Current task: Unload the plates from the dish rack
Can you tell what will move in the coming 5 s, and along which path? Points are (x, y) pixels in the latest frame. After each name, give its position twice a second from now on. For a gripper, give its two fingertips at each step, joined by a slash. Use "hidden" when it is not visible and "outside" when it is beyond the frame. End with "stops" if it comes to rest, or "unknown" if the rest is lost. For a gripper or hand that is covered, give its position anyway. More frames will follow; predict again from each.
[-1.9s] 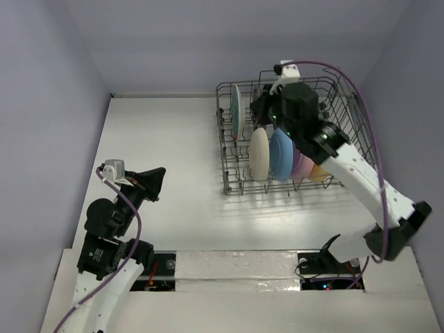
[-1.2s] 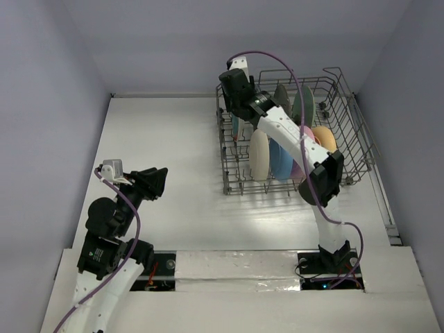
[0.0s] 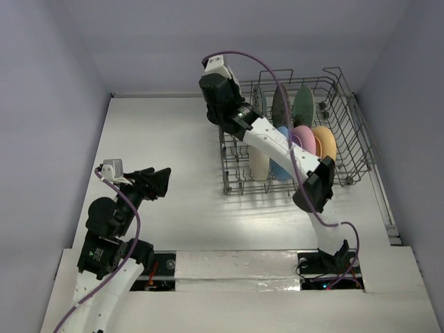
white plate with blue floral rim: (259, 110) (259, 110) (259, 110) (259, 110) (259, 110) (259, 110) (259, 110) (259, 110) (259, 110) hidden (259, 74)
left gripper: (153, 169)/(171, 169) (150, 168)/(162, 169) (146, 167)/(152, 169) (146, 168)/(150, 169) (146, 168)/(153, 169) (143, 169)/(158, 168) (141, 168)/(160, 167) (142, 169)/(162, 168) (142, 169)/(162, 169) (142, 169)/(161, 169) (146, 169)/(158, 169)
right gripper: (224, 116)/(229, 115) (206, 124)/(209, 124) (180, 136)/(182, 139) (169, 143)/(173, 146) (166, 148)/(175, 152) (166, 148)/(177, 152) (184, 106)/(191, 117) (251, 94)/(267, 95) (246, 110)/(262, 109) (249, 111)/(255, 111) (265, 85)/(268, 86)

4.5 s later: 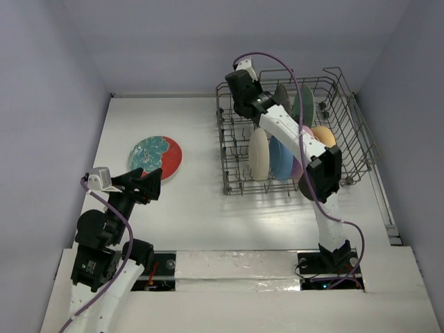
white plate with blue floral rim: hidden (259, 74) (221, 101) (184, 136) (158, 159) (159, 161) (157, 162) (154, 160) stops
left gripper: (142, 169)/(162, 169) (145, 169)/(158, 169) (147, 168)/(154, 169) (147, 168)/(152, 169) (146, 168)/(151, 169) (146, 168)/(151, 169) (146, 168)/(151, 169) (146, 168)/(151, 169) (146, 168)/(152, 168) stops
right gripper: (248, 113)/(254, 112) (264, 86)/(268, 88) (234, 108)/(237, 110) (198, 134)/(201, 136) (173, 151)/(176, 154) (168, 155)/(177, 157) (165, 157)/(176, 159) (161, 159)/(172, 160) (186, 149)/(197, 150) (224, 132)/(237, 132) (261, 115)/(276, 114)

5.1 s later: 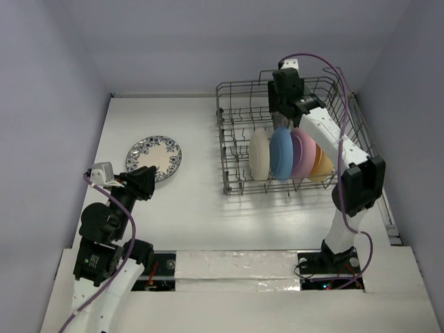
grey reindeer plate: (281, 109) (281, 109) (291, 88) (247, 98) (164, 146) (154, 159) stops
green flower plate: hidden hidden hidden (303, 110) (303, 110) (303, 110) (303, 110) (303, 110) (303, 110) (303, 110) (311, 95)
right gripper: (271, 111)/(287, 110) (277, 110)/(284, 109) (294, 97)/(297, 98) (259, 105)/(262, 107) (181, 138)/(184, 141) (168, 153)/(174, 156) (170, 152)/(181, 156) (209, 137)/(219, 139) (301, 98)/(314, 103) (306, 111)/(315, 113) (314, 105)/(318, 107)

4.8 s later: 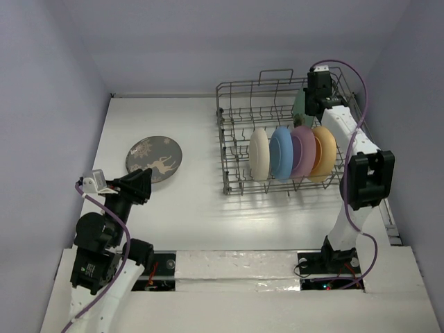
green flower plate: (303, 110) (319, 78) (218, 108) (155, 151) (156, 154) (156, 157) stops
right gripper: (307, 114)/(312, 114) (321, 96)/(325, 98) (232, 112)/(235, 114) (169, 150)/(172, 153) (165, 154)/(173, 157) (161, 158)/(175, 162) (167, 164)/(178, 164) (190, 159)/(199, 159) (237, 153)/(253, 164) (258, 152)/(276, 167) (258, 150)/(265, 157)

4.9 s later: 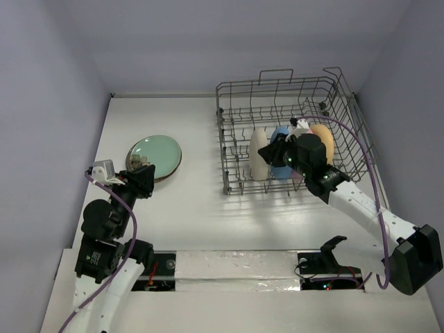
cream plate: (259, 154) (258, 145) (218, 146) (200, 177) (190, 197) (191, 201) stops
blue plate: (281, 153) (281, 153) (281, 153) (281, 153) (281, 153) (281, 153) (281, 153) (281, 153) (280, 153) (280, 157) (281, 144)
right gripper: (258, 151)/(266, 159) (257, 143)/(260, 144) (212, 151)/(215, 151) (188, 181)/(196, 189) (173, 200)/(185, 215) (209, 176)/(220, 197) (285, 130)/(292, 149) (282, 143)/(292, 157) (278, 146)/(283, 151) (277, 147)/(280, 148) (280, 133)/(283, 134)

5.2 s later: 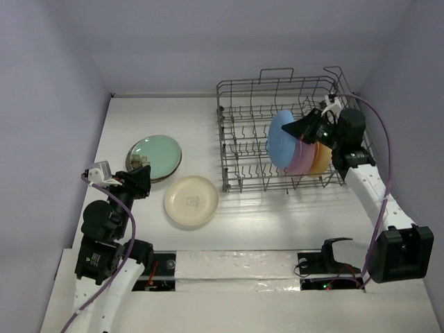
blue plate: (282, 139) (265, 129) (218, 159) (193, 182) (191, 192) (194, 196) stops
pink plate: (300, 150) (300, 150) (300, 150) (300, 150) (300, 150) (300, 150) (300, 150) (299, 150) (295, 147) (294, 135) (264, 124)
right gripper: (282, 127)/(284, 128) (264, 127)/(267, 128) (209, 163)/(212, 165) (175, 189)/(185, 198) (185, 187)/(197, 203) (228, 165)/(236, 183) (309, 130)/(311, 148) (301, 140)/(307, 151) (296, 138)/(299, 139) (295, 126)/(298, 127) (259, 125)/(262, 126)

